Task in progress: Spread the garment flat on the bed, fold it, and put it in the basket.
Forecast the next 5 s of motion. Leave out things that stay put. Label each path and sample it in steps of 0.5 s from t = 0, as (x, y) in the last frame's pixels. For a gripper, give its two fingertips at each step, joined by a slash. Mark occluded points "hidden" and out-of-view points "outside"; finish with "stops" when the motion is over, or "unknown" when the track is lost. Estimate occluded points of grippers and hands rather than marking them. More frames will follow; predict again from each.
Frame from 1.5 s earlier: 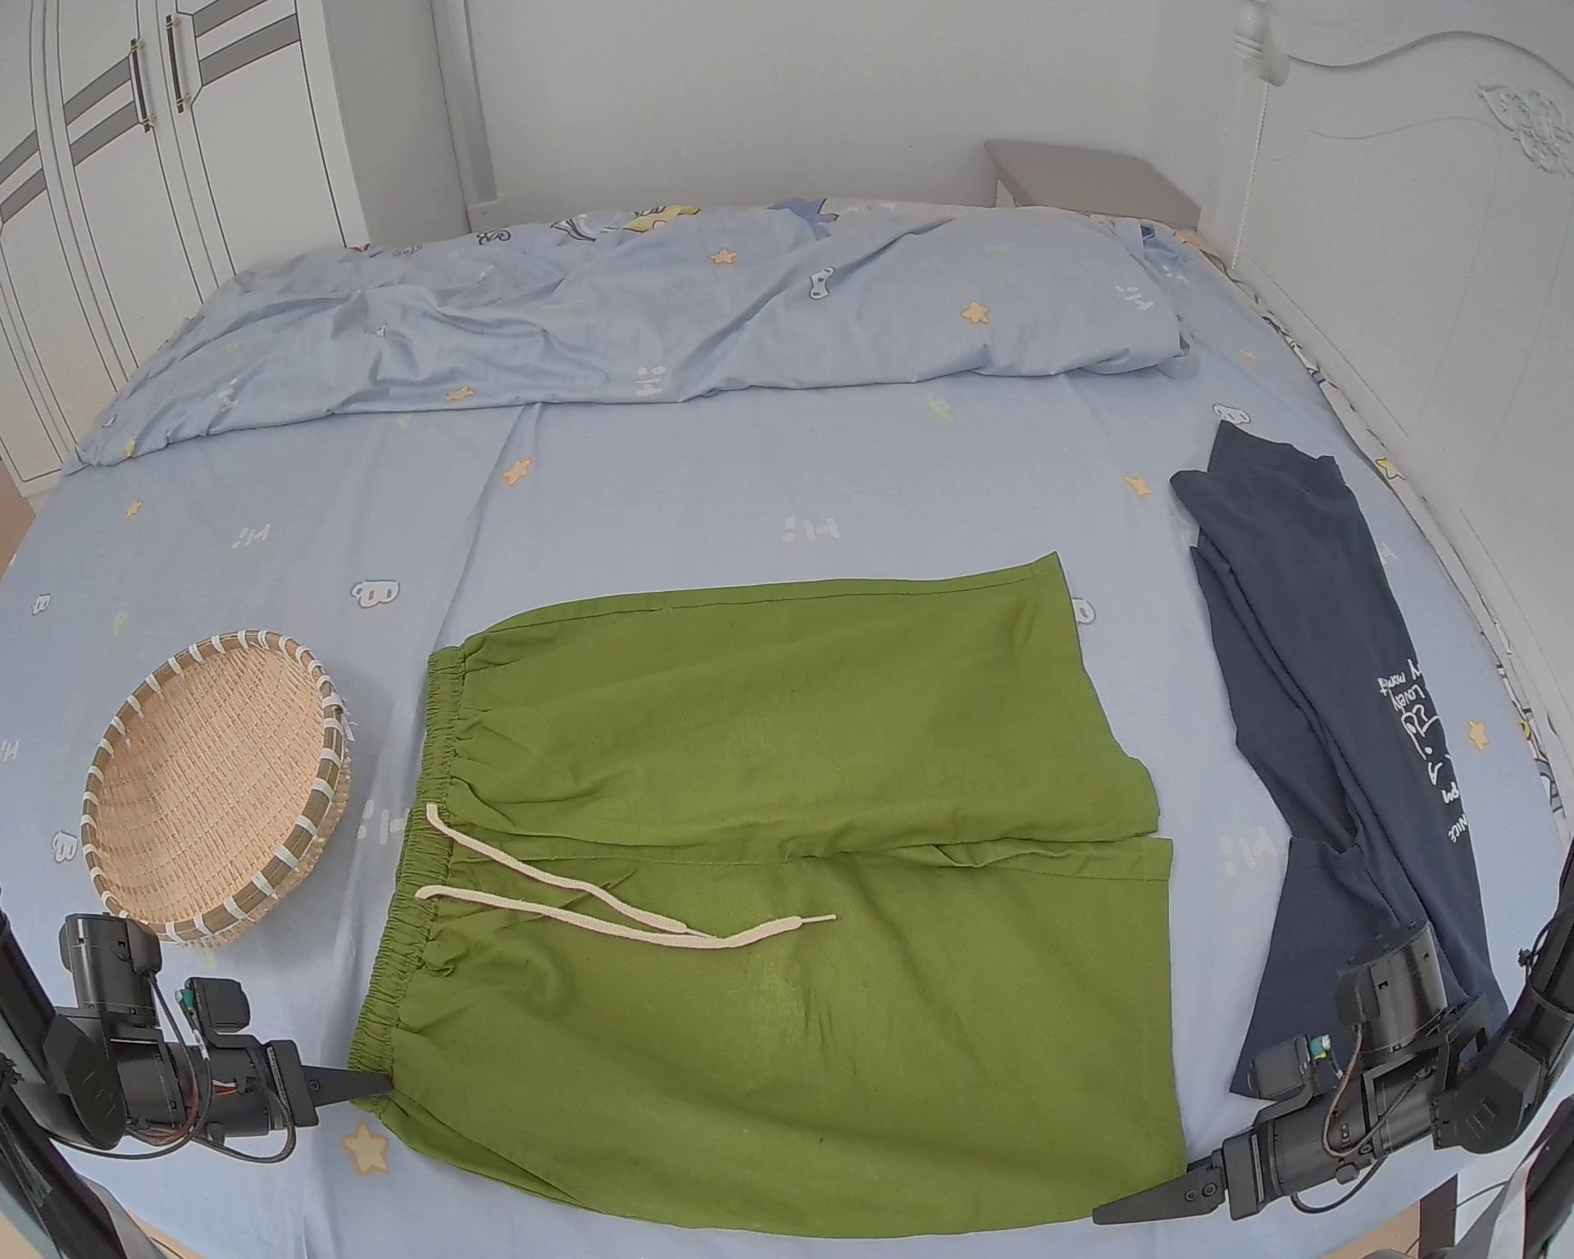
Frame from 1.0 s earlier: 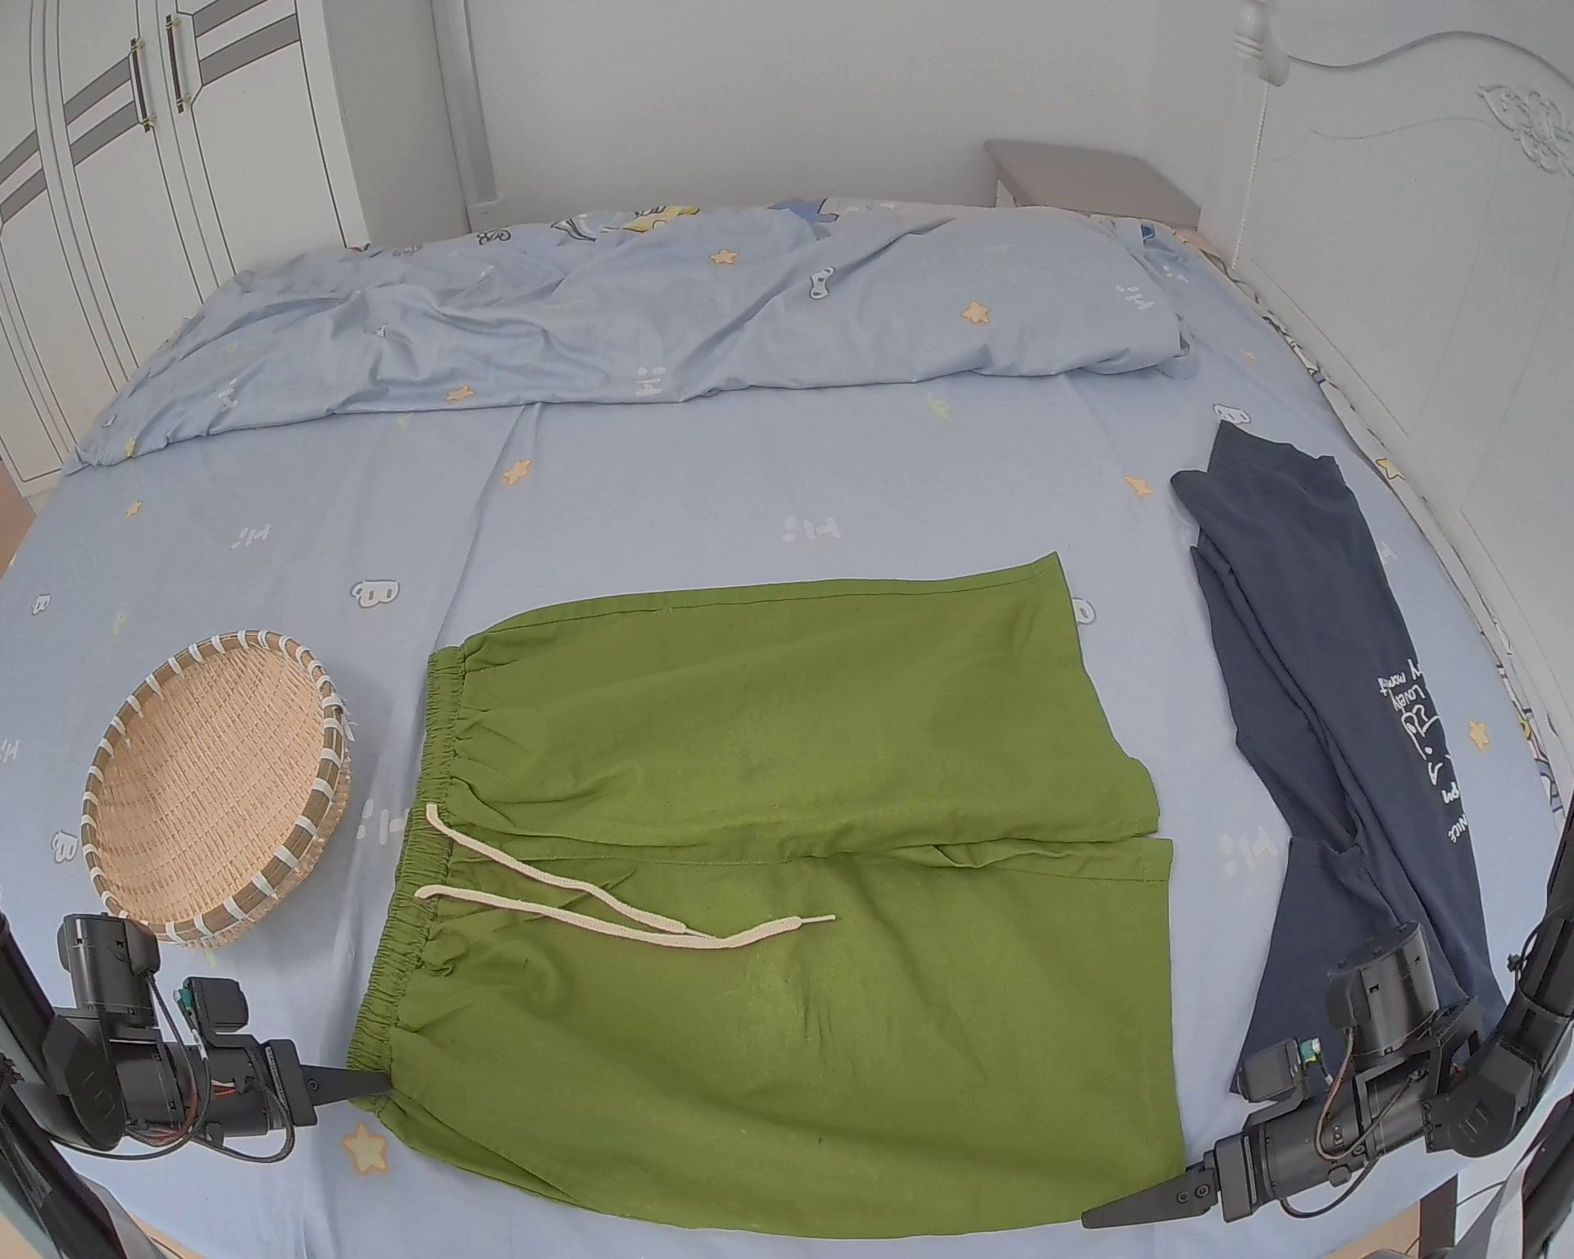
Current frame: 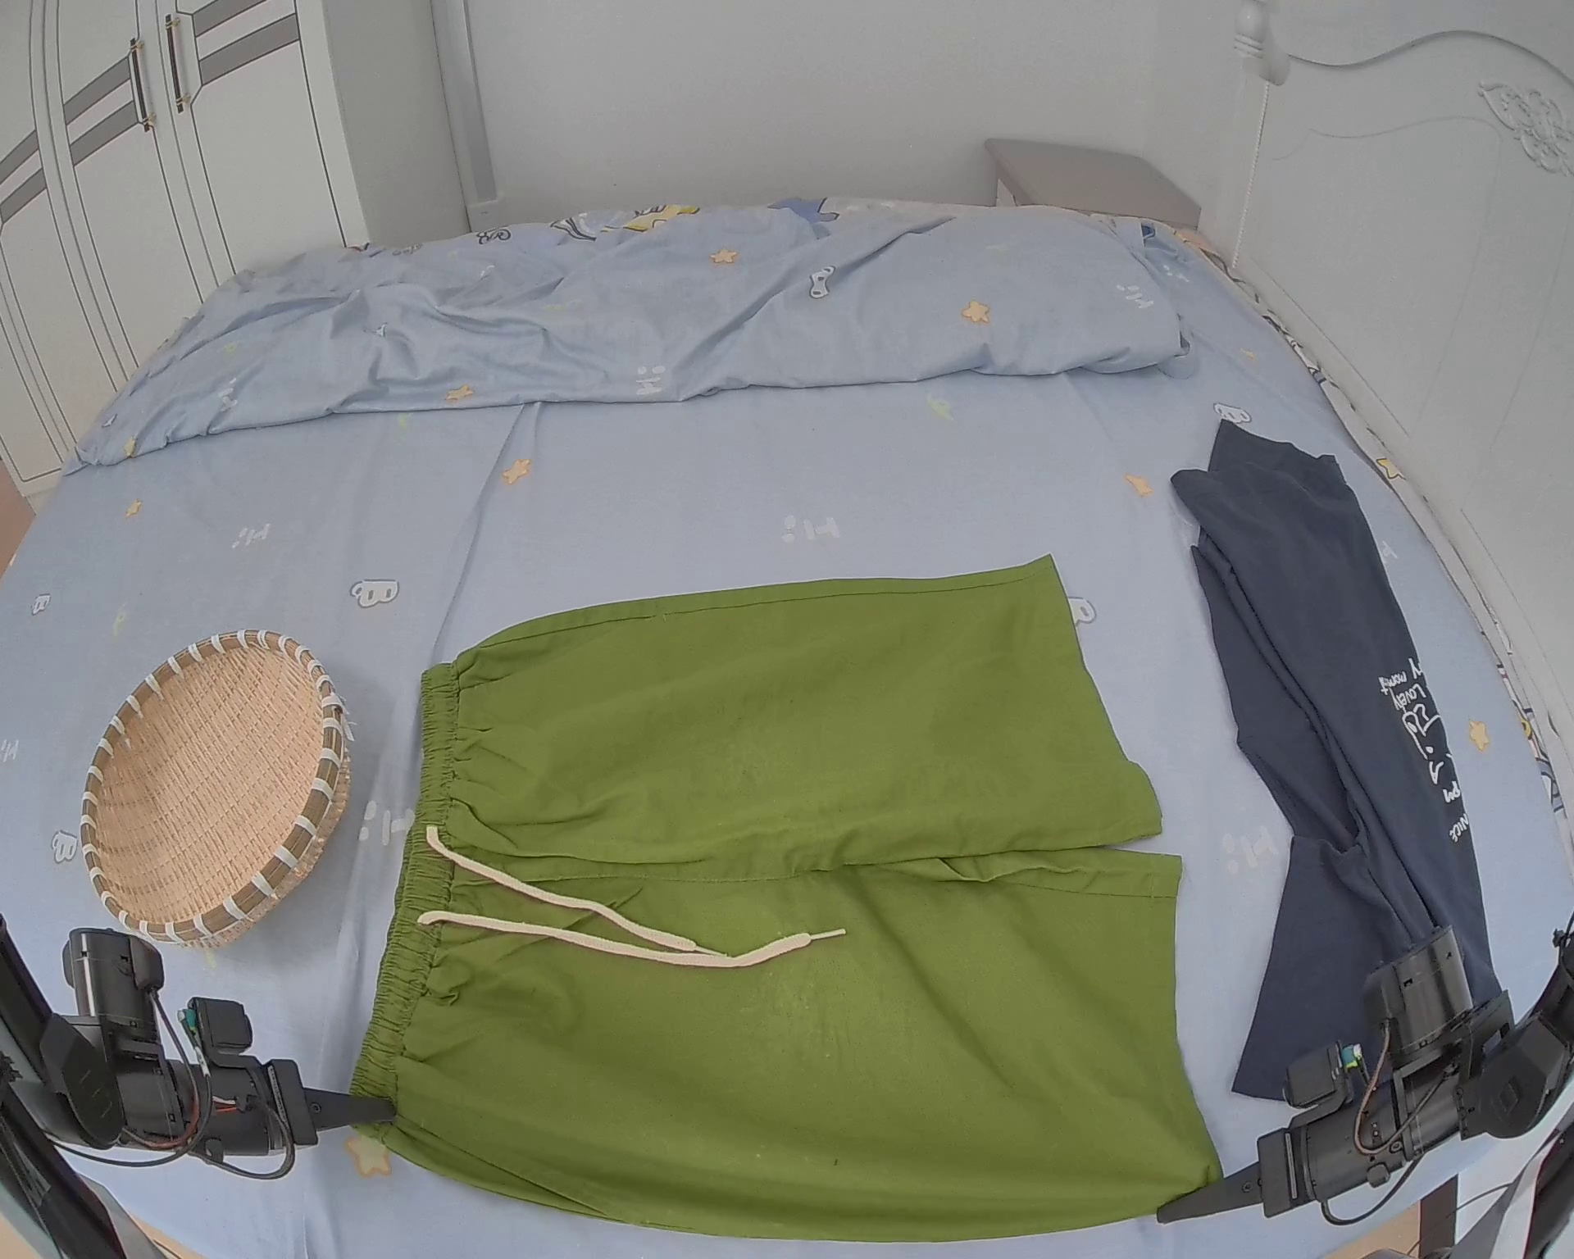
green shorts: (784, 905) (786, 851) (788, 797) (790, 743) (790, 721) (783, 721) (778, 726) stops
robot's left gripper: (373, 1100)/(379, 1099) (372, 1123)/(378, 1120) (329, 955)/(335, 949) (339, 743)/(345, 733) (366, 663)/(372, 653) (387, 642)/(393, 633) (404, 640)/(410, 631) (381, 695)/(439, 618) (417, 681)/(480, 600) (472, 621)/(532, 536) (464, 605)/(526, 525)
robot's right gripper: (1156, 1217)/(1161, 1216) (1165, 1167)/(1169, 1165) (1196, 971)/(1200, 972) (1223, 655)/(1226, 660) (1159, 501)/(1164, 508) (1134, 535)/(1139, 541) (1116, 563)/(1121, 568) (1080, 580)/(1107, 604) (1038, 599)/(1103, 653) (1054, 678)/(1115, 724) (1083, 661)/(1138, 708)

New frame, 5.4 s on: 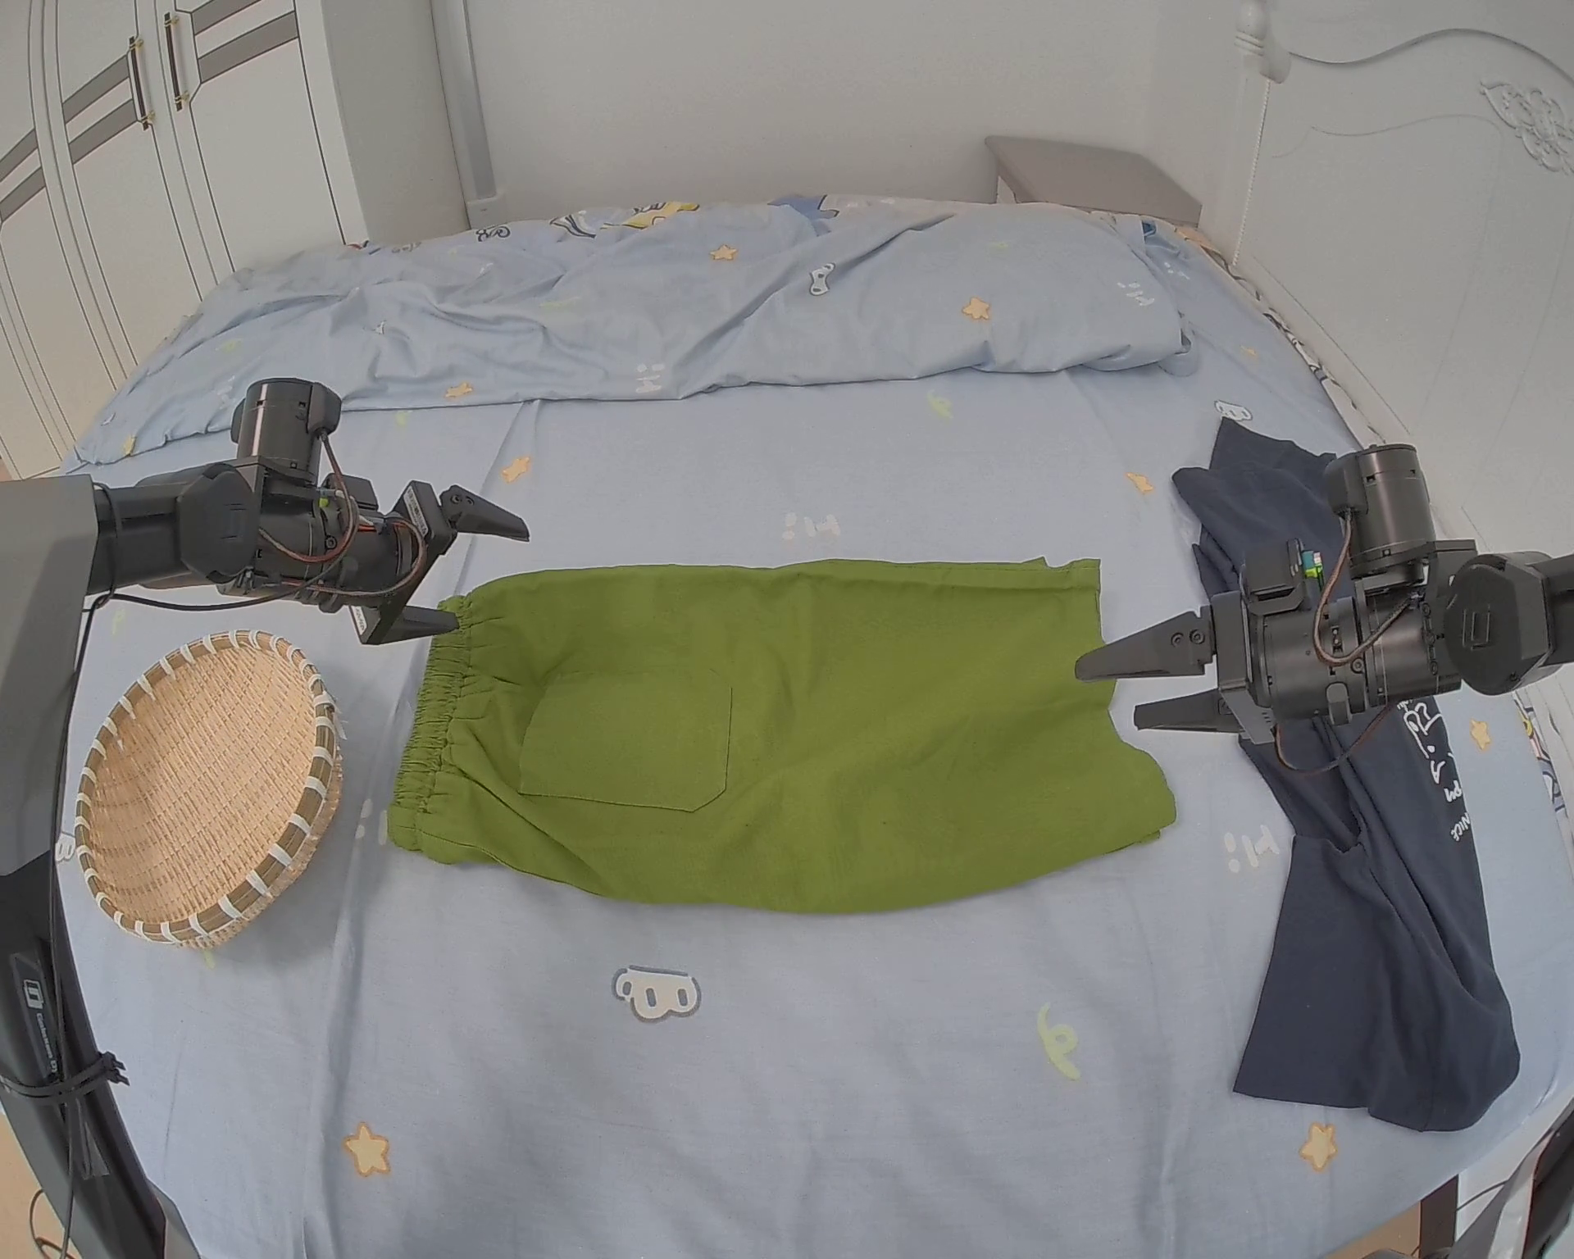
robot's left gripper: (450, 613)/(514, 529) (415, 720)/(485, 641) (385, 761)/(458, 695) (404, 770)/(475, 716) (441, 803)/(499, 751) (439, 791)/(475, 731) (441, 767)/(446, 757) (429, 757)/(434, 747) stops
robot's right gripper: (1073, 671)/(1129, 715) (1025, 739)/(1087, 776) (1017, 753)/(1079, 786) (1018, 750)/(1080, 783) (1020, 748)/(1082, 781) (1023, 743)/(1085, 777) (1028, 737)/(1090, 772) (999, 733)/(1066, 763) (1056, 762)/(1122, 801) (1089, 727)/(1148, 772) (1093, 746)/(1152, 792)

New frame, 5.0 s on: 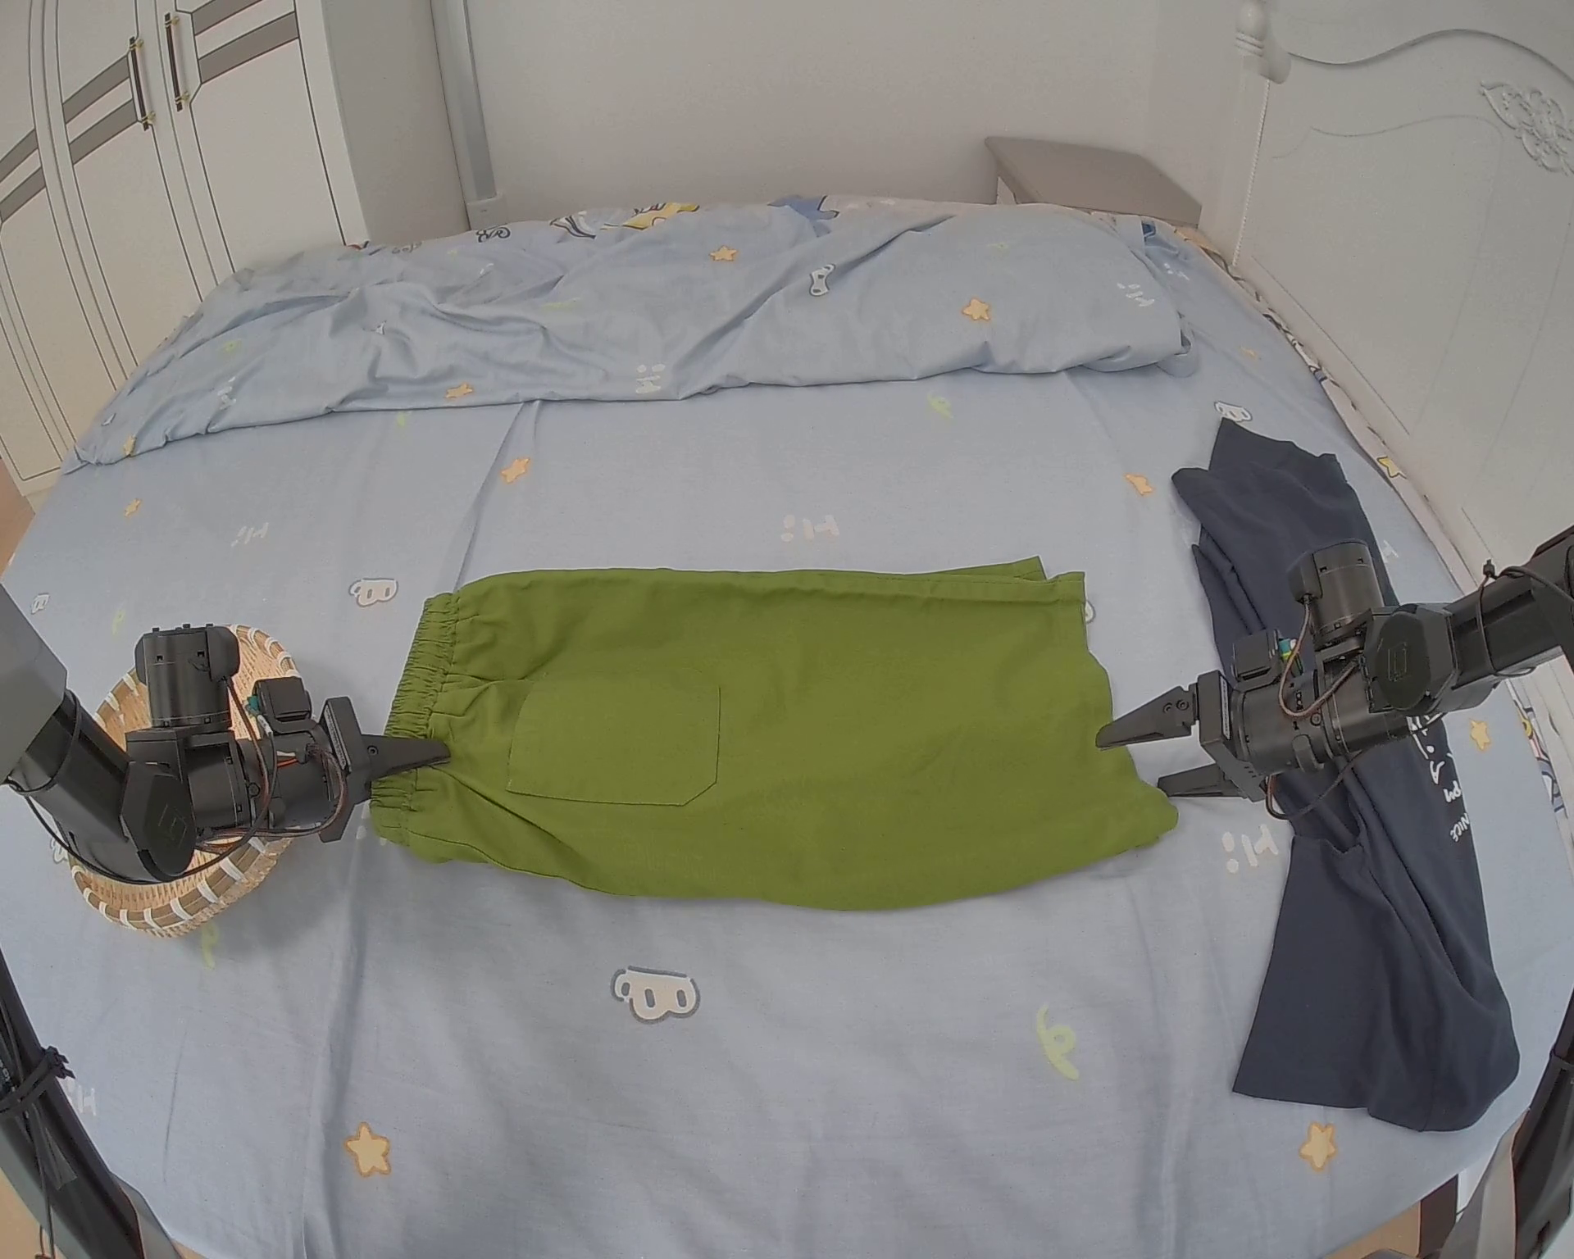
green shorts: (767, 730) (767, 733) (767, 735) (771, 736) (774, 768) (772, 908) (768, 1032) (752, 1058) (721, 1052) (651, 1033) (644, 1032)
robot's left gripper: (429, 754)/(434, 744) (429, 754)/(435, 744) (429, 754)/(435, 744) (429, 756)/(435, 746) (425, 775)/(431, 764) (394, 870)/(401, 862) (357, 1070)/(365, 1068) (343, 1080)/(352, 1077) (308, 1048)/(316, 1046) (212, 978)/(223, 977) (253, 953)/(267, 956)
robot's right gripper: (1093, 746)/(1152, 792) (1062, 788)/(1116, 830) (1055, 792)/(1099, 845) (1082, 828)/(1085, 833) (1129, 812)/(1132, 818) (1148, 938)/(1152, 942) (1149, 1127)/(1153, 1127) (1129, 1140)/(1161, 1136) (1149, 1025)/(1201, 1028) (1195, 855)/(1248, 878) (1209, 839)/(1262, 863)

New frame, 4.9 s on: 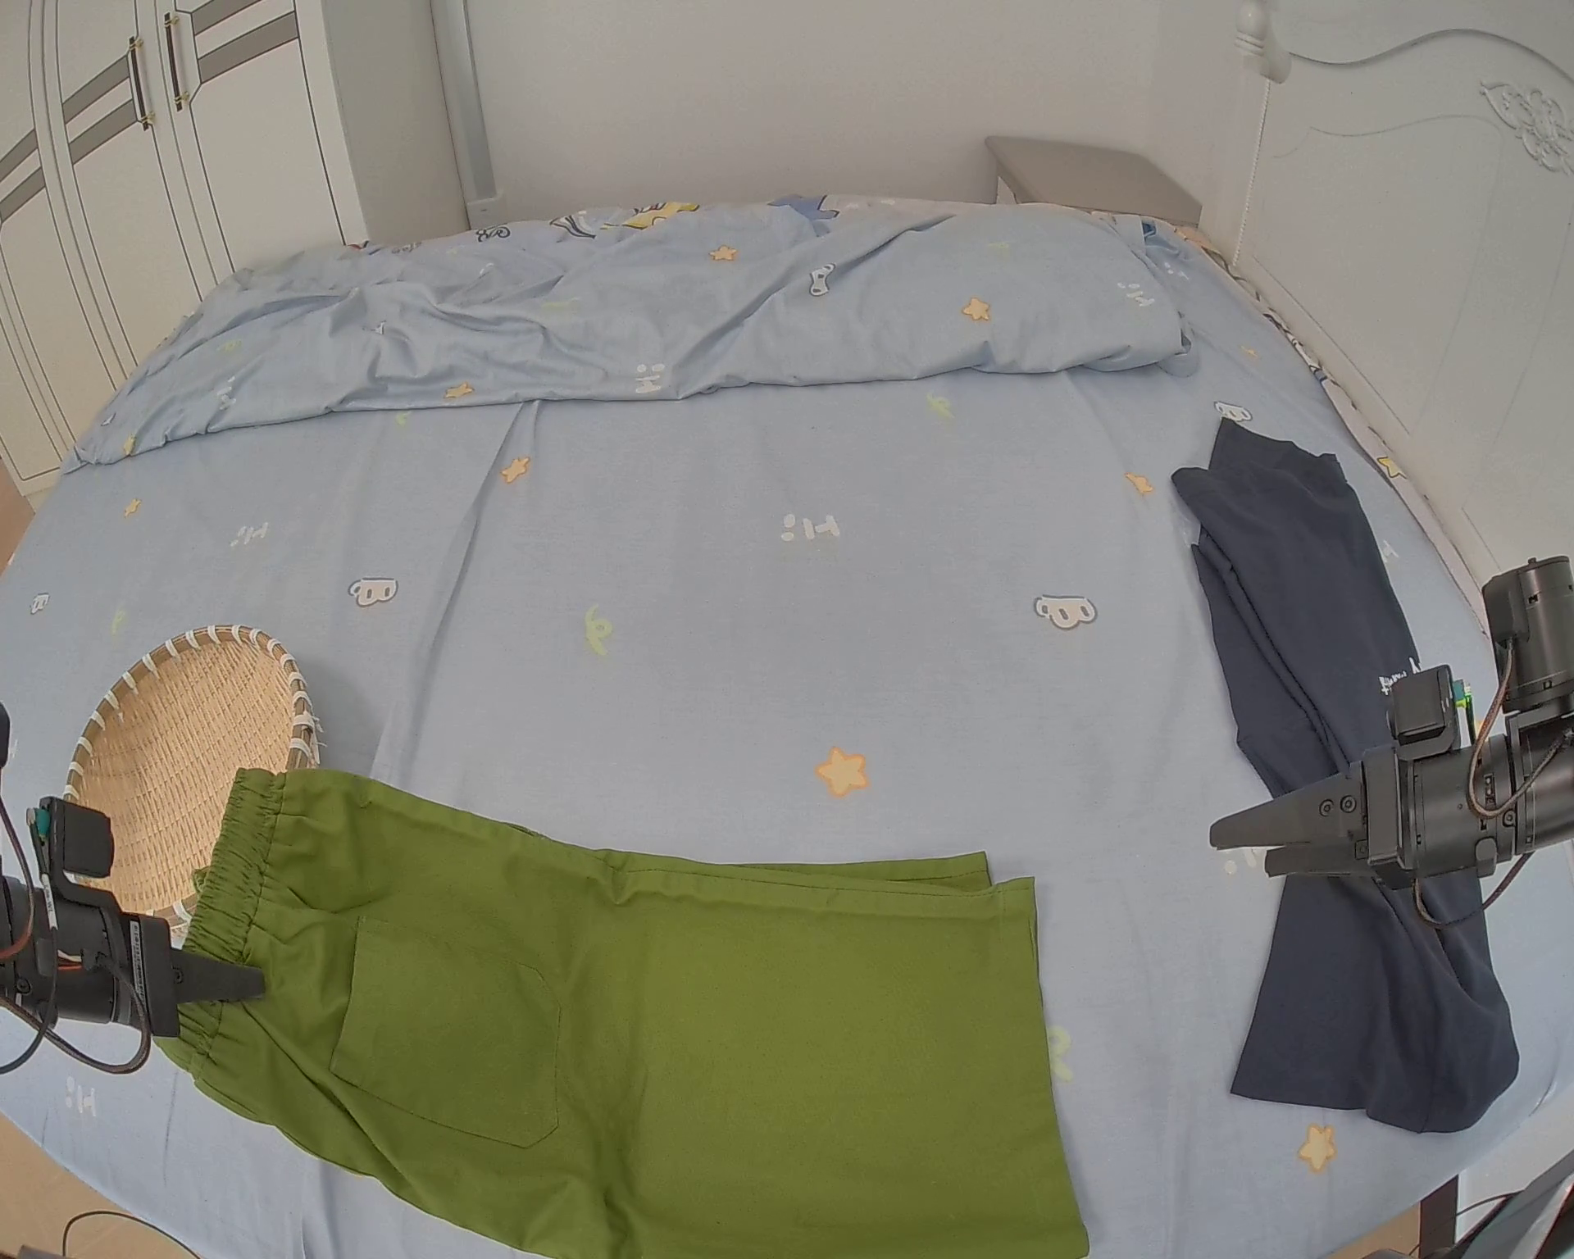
green shorts: (630, 1033) (701, 1029) (771, 1025) (832, 1030) (852, 1055) (858, 1065) (858, 1067) (858, 1067) (859, 1067) (826, 1056) (739, 1028)
robot's left gripper: (238, 966)/(251, 968) (344, 927)/(361, 938) (631, 971)/(656, 990) (875, 1071)/(903, 1092) (947, 1111)/(980, 1136) (942, 1031)/(1124, 1111) (684, 982)/(822, 992) (584, 1055)/(673, 1063) (723, 1106)/(814, 1107) (767, 1132)/(794, 1131) (706, 1043)/(716, 1038)
robot's right gripper: (1209, 837)/(1261, 861) (1209, 845)/(1264, 868) (1198, 861)/(1256, 883) (1177, 890)/(1243, 906) (1176, 891)/(1242, 907) (1176, 891)/(1241, 907) (1176, 896)/(1238, 904) (1203, 890)/(1255, 891) (1204, 895)/(1256, 895) (1196, 898)/(1250, 900) (1210, 818)/(1261, 838)

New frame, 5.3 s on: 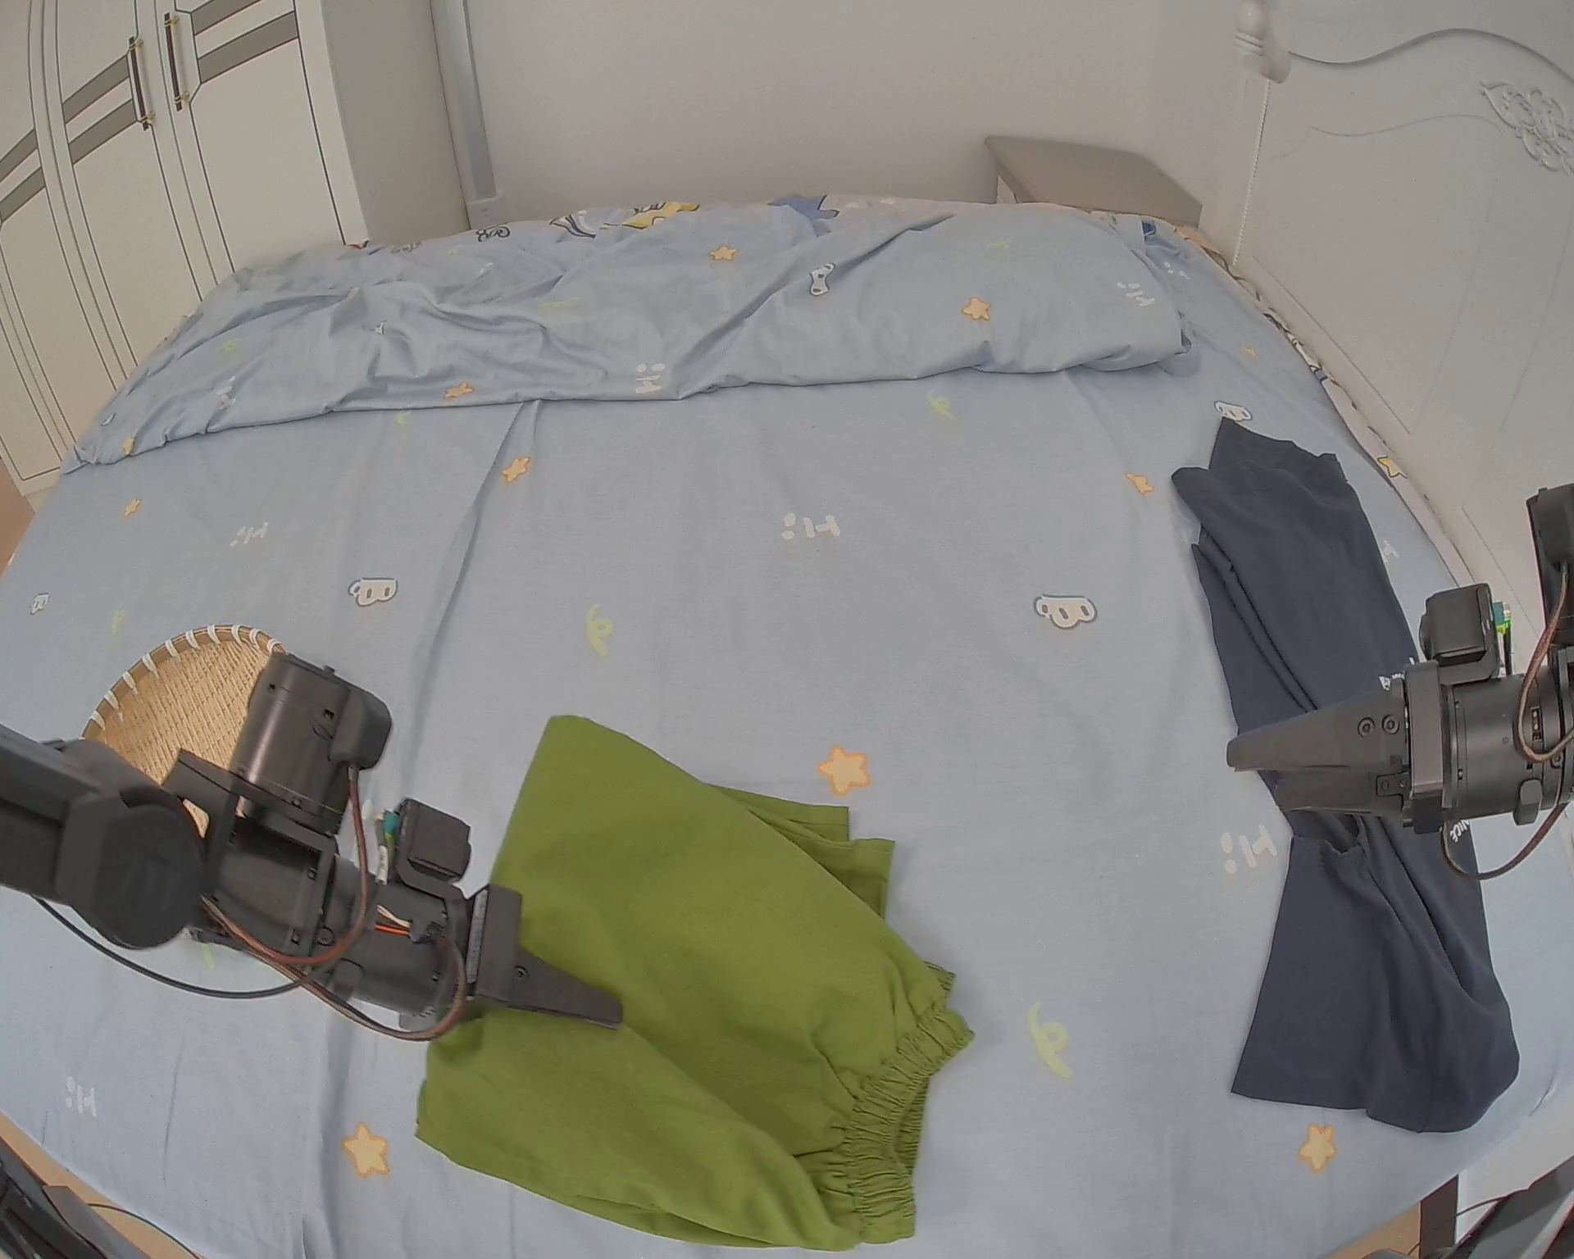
green shorts: (686, 1011) (618, 948) (551, 886) (525, 858) (489, 800) (428, 706) (412, 734) (407, 789) stops
round wicker basket: (189, 779) (230, 786) (271, 792) (335, 799) (369, 804) stops
robot's left gripper: (603, 1003)/(614, 999) (493, 872)/(502, 867) (475, 832)/(484, 826) (481, 823)/(490, 817) (519, 822)/(528, 821) (394, 577)/(402, 573) (305, 697)/(312, 693) (310, 832)/(317, 824) (329, 853)/(344, 838) (267, 840)/(340, 766) (158, 737)/(245, 670)
robot's right gripper: (1226, 756)/(1272, 793) (1230, 731)/(1273, 775) (1228, 734)/(1271, 777) (1224, 745)/(1267, 784) (1213, 770)/(1257, 802) (1218, 775)/(1259, 804) (1223, 776)/(1262, 803) (1233, 779)/(1267, 803) (1232, 783)/(1266, 805) (1232, 783)/(1266, 805) (1296, 782)/(1313, 786)

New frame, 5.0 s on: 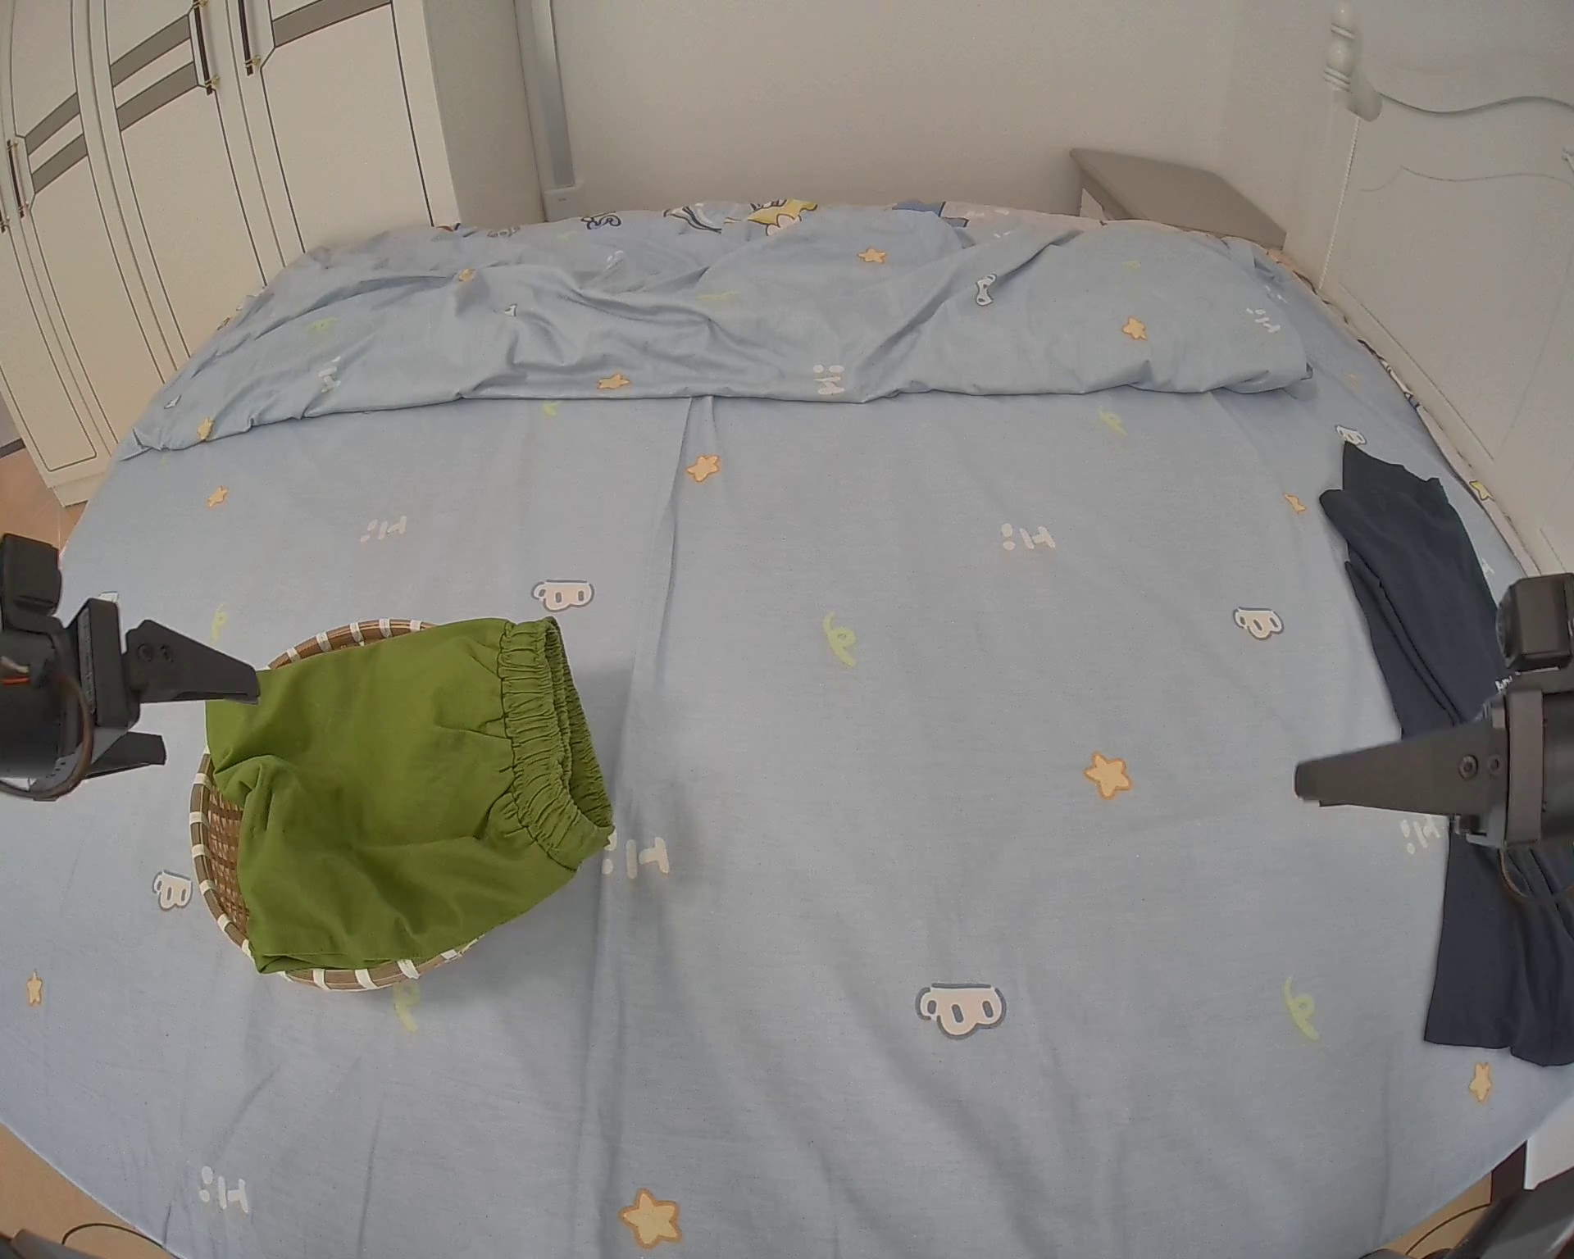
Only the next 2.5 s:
robot's left gripper: (158, 737)/(245, 670) outside/(57, 891) (40, 1042)/(121, 1080) (69, 1051)/(180, 1116) stops
robot's right gripper: (1296, 782)/(1313, 786) (1390, 1068)/(1410, 970) (1408, 1204)/(1448, 1088) (1448, 1103)/(1535, 1027) (1512, 1034)/(1572, 1010) (1477, 1060)/(1564, 994)

